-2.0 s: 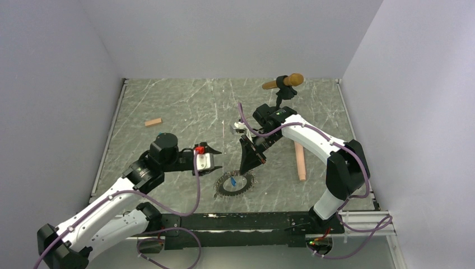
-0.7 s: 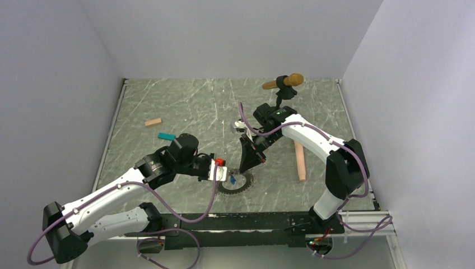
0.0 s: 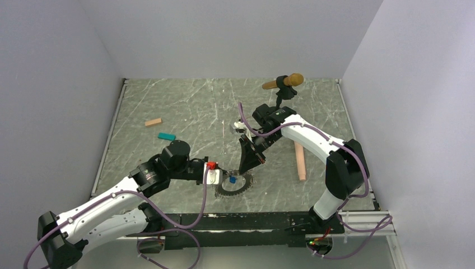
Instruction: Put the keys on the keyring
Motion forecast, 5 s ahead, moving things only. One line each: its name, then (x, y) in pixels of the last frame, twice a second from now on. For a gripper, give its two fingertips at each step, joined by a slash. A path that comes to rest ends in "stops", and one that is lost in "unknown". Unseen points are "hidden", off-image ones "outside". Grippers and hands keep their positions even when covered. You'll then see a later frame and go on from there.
robot's left gripper: (226, 172)/(226, 173) (223, 168)/(223, 175) (228, 163)/(227, 172) (235, 167)/(233, 180) (234, 166)/(232, 178) (231, 165)/(230, 175) (231, 165)/(230, 173) (231, 166)/(231, 174) (232, 168)/(232, 174) stops

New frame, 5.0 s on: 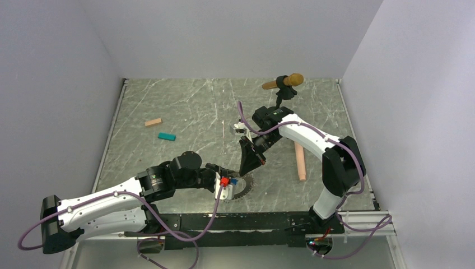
large metal keyring disc: (235, 186) (235, 187) (235, 187) (233, 188) (238, 180) (239, 184) (238, 184) (238, 184) (236, 184) (237, 181) (238, 175)
key with blue tag: (233, 181) (237, 181) (236, 181) (235, 183) (238, 169) (238, 174) (237, 173) (236, 172) (235, 173) (235, 171) (235, 164)
robot's left gripper: (234, 171)/(233, 175) (233, 174)/(233, 175) (233, 174)/(233, 174) (231, 177)/(231, 177) (232, 163)/(232, 163) (231, 169)/(231, 169) (231, 167)/(231, 167) (231, 167)/(231, 167) (229, 168)/(229, 168) (228, 168)/(228, 168) (230, 161)/(230, 161)
robot's right gripper: (240, 174)/(240, 174) (240, 175)/(240, 175) (241, 175)/(241, 175) (242, 172)/(238, 167) (246, 164)/(242, 154) (241, 160)/(238, 151) (237, 169)/(233, 159) (235, 167)/(232, 159) (236, 164)/(234, 157) (238, 159)/(236, 151) (240, 157)/(238, 150)

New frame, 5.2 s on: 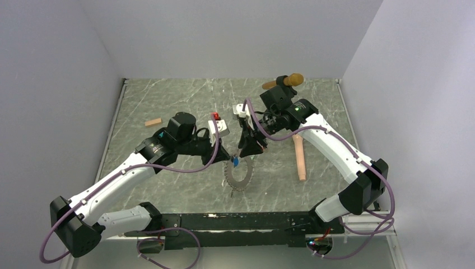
large metal keyring disc: (238, 172) (239, 168) (237, 163) (236, 161) (235, 160) (235, 159) stops
key with blue tag: (235, 161) (234, 157) (233, 154) stops
key with black tag: (232, 193) (236, 186) (238, 183) (238, 182) (237, 181) (235, 180) (236, 179) (238, 179) (240, 177) stops
robot's left gripper: (230, 157)/(230, 157) (229, 152)/(229, 152) (228, 150)/(228, 150) (227, 149)/(227, 149) (226, 148)/(226, 148) (226, 147)/(226, 147) stops
robot's right gripper: (240, 156)/(238, 148) (235, 155)/(235, 147) (234, 152)/(234, 147) (232, 151)/(232, 146) (231, 150)/(231, 146) (230, 149)/(230, 146) (230, 148)/(230, 145) (229, 147)/(229, 146) stops

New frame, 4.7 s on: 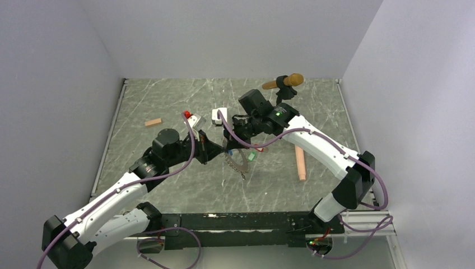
large metal keyring disc: (237, 158) (238, 156) (238, 157) (235, 157) (231, 157) (226, 158) (227, 160) (229, 162) (228, 163) (230, 164) (234, 164)
key with blue tag: (230, 152) (232, 150) hidden hidden hidden (229, 152) (231, 154) (233, 156) (233, 157) (233, 160) (237, 160)
key with black tag: (243, 176) (243, 175) (243, 173) (240, 176) (234, 180) (229, 183) (231, 185) (229, 185) (223, 183) (224, 186) (235, 187)
robot's right gripper: (227, 149)/(227, 149) (226, 149)/(226, 149) (225, 149)/(225, 149) (226, 151)/(225, 150) (227, 152)/(227, 150) (232, 145)/(231, 142) (232, 143)/(232, 140) (229, 148)/(229, 146) (229, 149)/(229, 148) (229, 150)/(229, 150) (233, 154)/(233, 154)

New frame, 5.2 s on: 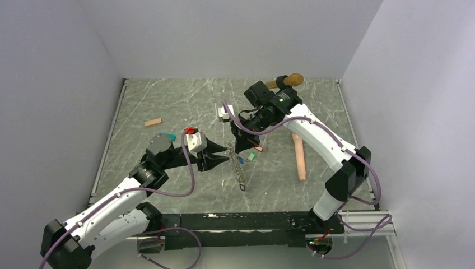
large metal keyring disc: (236, 163) (240, 163) (237, 165) (237, 166) (236, 166) (234, 166) (232, 162) (232, 152) stops
key with blue tag: (240, 160) (243, 161) (243, 161) (242, 162) (242, 163) (241, 162) (238, 157) (237, 148) (236, 145) stops
key with black tag: (242, 187) (244, 185) (237, 185) (237, 183) (236, 186) (232, 189) (229, 185) (231, 176) (234, 177) (230, 175) (230, 175)
robot's left gripper: (227, 149)/(229, 157) (234, 158)/(235, 165) (235, 154)/(237, 163) (239, 155)/(240, 159) (240, 156)/(240, 156) (237, 156)/(237, 156) (235, 151)/(235, 151) (233, 141)/(233, 141) (231, 139)/(231, 139) (230, 137)/(230, 137) (229, 134)/(229, 134)
robot's right gripper: (236, 152)/(236, 152) (239, 153)/(239, 153) (240, 154)/(240, 154) (239, 155)/(239, 155) (239, 155)/(239, 155) (237, 155)/(237, 153) (239, 149)/(238, 142) (241, 150)/(239, 139) (237, 144)/(236, 138) (236, 144)/(235, 141) (234, 144)/(234, 144)

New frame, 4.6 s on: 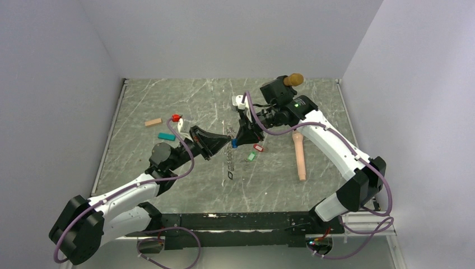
large metal keyring disc: (230, 149) (231, 149) (232, 149) (234, 151) (234, 153) (235, 155) (237, 158) (239, 159) (239, 158) (236, 158) (233, 155)
key with blue tag: (234, 143) (236, 144) (238, 145) (238, 149) (239, 150) (239, 151) (242, 153) (244, 155) (243, 156) (241, 156) (238, 154)
key with black tag: (230, 175) (230, 174) (229, 173) (228, 176) (229, 178) (232, 180) (237, 182) (240, 183) (242, 183) (237, 181) (227, 176)
robot's left gripper: (230, 137)/(230, 137) (229, 134)/(229, 134) (231, 133)/(231, 133) (236, 140)/(236, 140) (236, 140)/(236, 140) (229, 139)/(229, 141) (227, 137)/(229, 143) (234, 150)/(235, 156) (237, 146)/(239, 151) (237, 148)/(237, 148) (236, 143)/(236, 143)

